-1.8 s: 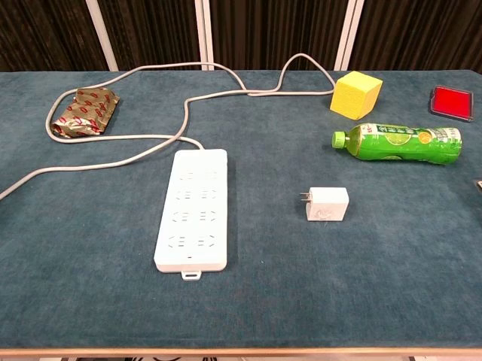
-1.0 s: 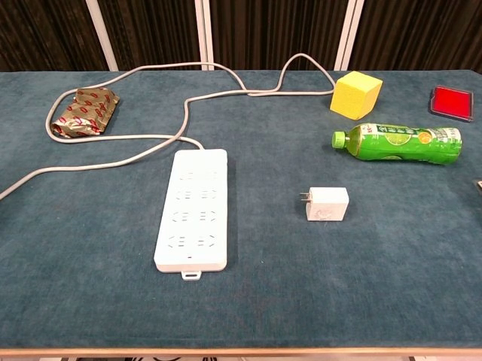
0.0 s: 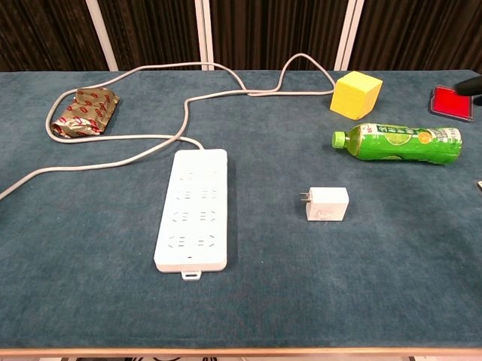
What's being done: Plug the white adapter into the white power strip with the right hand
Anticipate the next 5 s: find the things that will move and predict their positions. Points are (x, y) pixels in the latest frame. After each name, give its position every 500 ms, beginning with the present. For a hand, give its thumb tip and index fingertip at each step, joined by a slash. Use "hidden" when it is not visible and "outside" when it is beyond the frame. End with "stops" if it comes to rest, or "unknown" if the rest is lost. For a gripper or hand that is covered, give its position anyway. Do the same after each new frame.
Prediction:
five-fingered robot hand: (480, 162)/(454, 89) (439, 200)/(414, 146) (407, 233)/(382, 192) (417, 244)/(387, 198) (413, 242)/(385, 196) (401, 242)/(374, 197) (393, 243)/(369, 199) (392, 247)/(367, 202) (382, 246)/(358, 201) (375, 245)/(351, 201) (363, 241)/(340, 197)

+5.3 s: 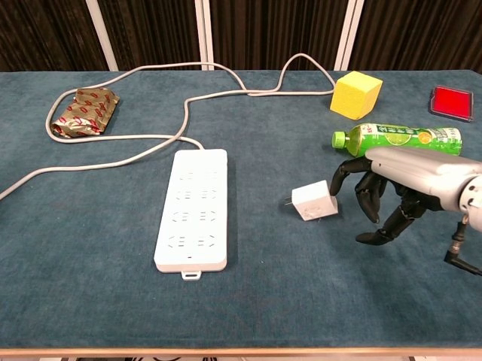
white adapter: (314, 201) (298, 199) (298, 199) (298, 199) (298, 199) (298, 199) (298, 199) (297, 198) (296, 200) (286, 189) (287, 176)
five-fingered robot hand: (356, 238)/(333, 194) (339, 229)/(317, 181) (334, 181)/(308, 114) (318, 191)/(295, 132) (296, 212)/(280, 161) (289, 209)/(280, 171) (291, 204)/(286, 174) (294, 205)/(291, 179) (291, 208)/(290, 182) (281, 197)/(279, 170) (284, 184)/(276, 158)

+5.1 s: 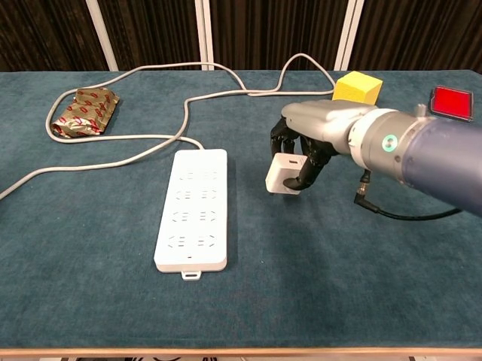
white adapter: (287, 174) (253, 154) (234, 144) (224, 139) (227, 144) (227, 146) (228, 148) (229, 148) (220, 150) (219, 152) (218, 155)
five-fingered robot hand: (285, 183)/(276, 156) (248, 161)/(240, 135) (228, 150)/(222, 125) (218, 146)/(214, 121) (222, 152)/(216, 127) (223, 154)/(216, 128) (225, 156)/(217, 131) (226, 157)/(218, 133) (218, 159)/(210, 135) (217, 160)/(209, 136) (216, 164)/(208, 139)

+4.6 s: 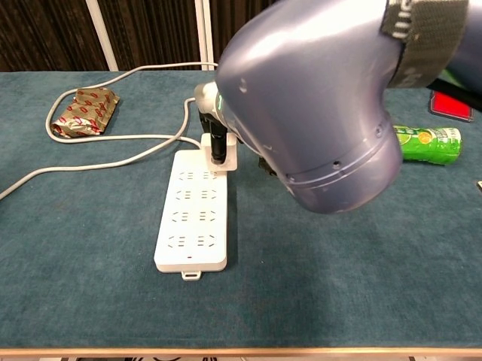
white adapter: (219, 152) (217, 156) (214, 158) (211, 160) (212, 162) (209, 165) (206, 165) (206, 165) (210, 166) stops
five-fingered robot hand: (218, 161)/(209, 136) (215, 165)/(208, 141) (212, 167)/(205, 142) (209, 169)/(202, 144) (209, 171)/(203, 147) (206, 177)/(200, 150) (203, 179)/(196, 150) (203, 180)/(195, 150) (209, 187)/(194, 155) (216, 191)/(193, 146) (244, 170)/(214, 113)

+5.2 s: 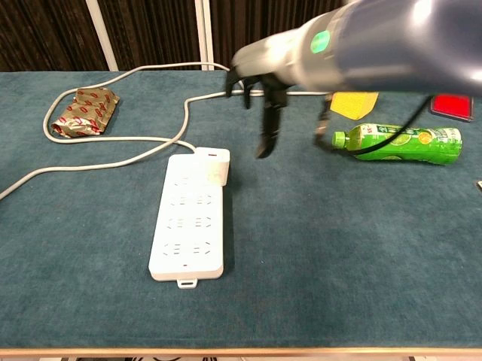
five-fingered robot hand: (261, 156)/(228, 96) (304, 157)/(269, 102) (282, 176)/(247, 121) (252, 194)/(218, 139) (238, 200)/(207, 146) (233, 202)/(204, 150) (231, 204)/(203, 152) (227, 204)/(199, 152) (228, 204)/(200, 152) (225, 206)/(195, 152) (224, 208)/(194, 153)

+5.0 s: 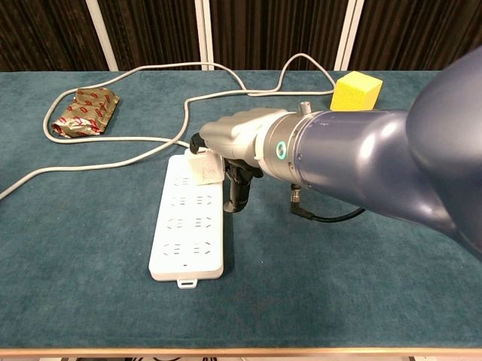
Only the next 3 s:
five-fingered robot hand: (224, 208)/(194, 153) (233, 211)/(201, 154) (238, 215)/(204, 156) (235, 211)/(205, 155) (256, 167)/(237, 124) (360, 67)/(347, 21) outside

